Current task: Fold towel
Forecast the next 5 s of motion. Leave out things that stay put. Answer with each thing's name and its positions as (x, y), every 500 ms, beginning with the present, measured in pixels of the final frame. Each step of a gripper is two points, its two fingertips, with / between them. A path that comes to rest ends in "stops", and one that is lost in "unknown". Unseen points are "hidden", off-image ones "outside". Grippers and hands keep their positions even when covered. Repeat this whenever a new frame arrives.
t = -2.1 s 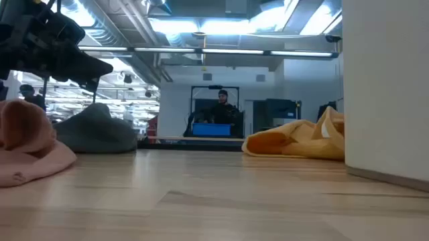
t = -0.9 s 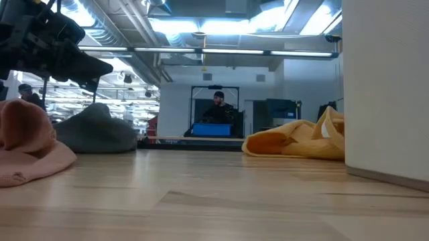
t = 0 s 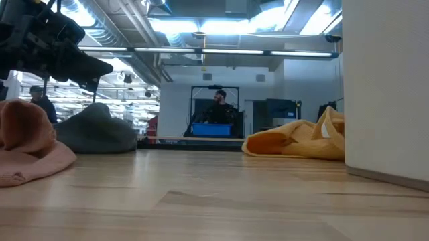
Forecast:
white fabric storage box: (406, 84) (406, 84) (406, 84) (406, 84) (406, 84) (406, 84) (404, 84) (401, 84) (377, 81) (349, 77) (280, 64)
left gripper: (112, 70)/(112, 66) (117, 38)/(116, 35) outside outside outside outside outside (352, 23)/(355, 19) outside outside outside

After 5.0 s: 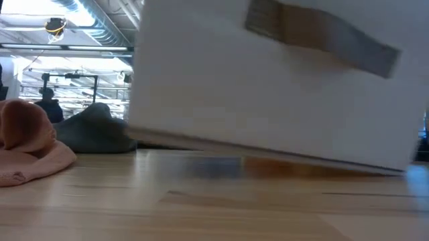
yellow towel: hidden (316, 137) (320, 140) (322, 141) (322, 141) (322, 141) (322, 141) (322, 141) (328, 143) (340, 150) (344, 157)
white fabric storage box: (280, 64) (227, 70) (202, 90) (199, 101) (200, 104) stops
left gripper: outside outside (182, 67)/(186, 66) (182, 58)/(186, 57) (181, 43)/(186, 42) outside outside outside (237, 24)/(244, 18) (232, 48)/(236, 43) (225, 87)/(223, 84)
right gripper: outside outside outside outside outside outside (357, 112)/(352, 101) (362, 133)/(355, 135) (350, 144)/(348, 139) (385, 159)/(377, 153) outside

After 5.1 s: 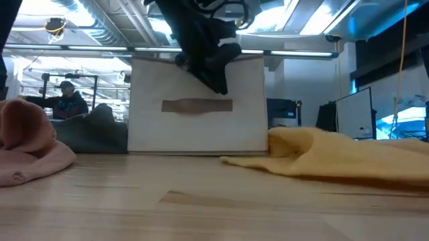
yellow towel: (345, 159) (347, 162) (347, 162) (347, 162) (347, 159) (348, 151) (348, 144) (349, 141) (349, 140) (349, 139) (353, 137)
left gripper: (224, 94)/(220, 92) (242, 57)/(248, 49) (231, 135)/(239, 124) (225, 162)/(233, 154) (221, 163)/(229, 158) (216, 156)/(223, 152) (211, 149)/(217, 146) (208, 146)/(214, 143) stops

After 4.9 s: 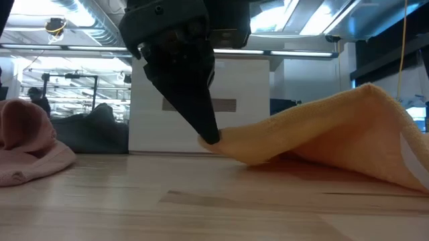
yellow towel: (353, 137) (353, 137) (353, 138) (339, 74) (332, 74) (306, 64) (283, 56) (273, 51) (235, 49) (249, 52) (244, 64)
white fabric storage box: (199, 106) (199, 106) (199, 106) (190, 103) (186, 102) (186, 102) (186, 102) (186, 102) hidden hidden hidden

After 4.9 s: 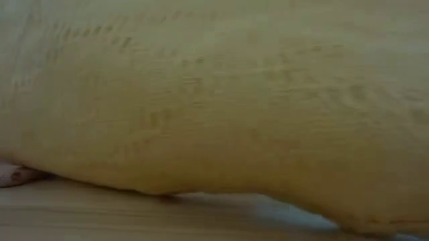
yellow towel: (241, 60) (254, 80) (265, 86) (261, 87) (258, 86) (265, 100) (269, 139) (268, 151) (261, 164) (258, 141) (260, 136)
left gripper: outside outside outside outside outside outside (153, 76)/(158, 73) (126, 146)/(134, 141) (70, 164)/(83, 157) outside outside

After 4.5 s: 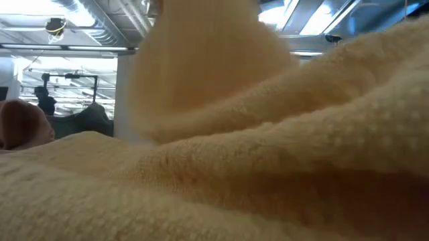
yellow towel: (258, 141) (260, 136) (261, 131) (261, 131) (260, 127) (260, 124) (258, 120) (255, 127) (258, 126) (261, 128) (255, 131)

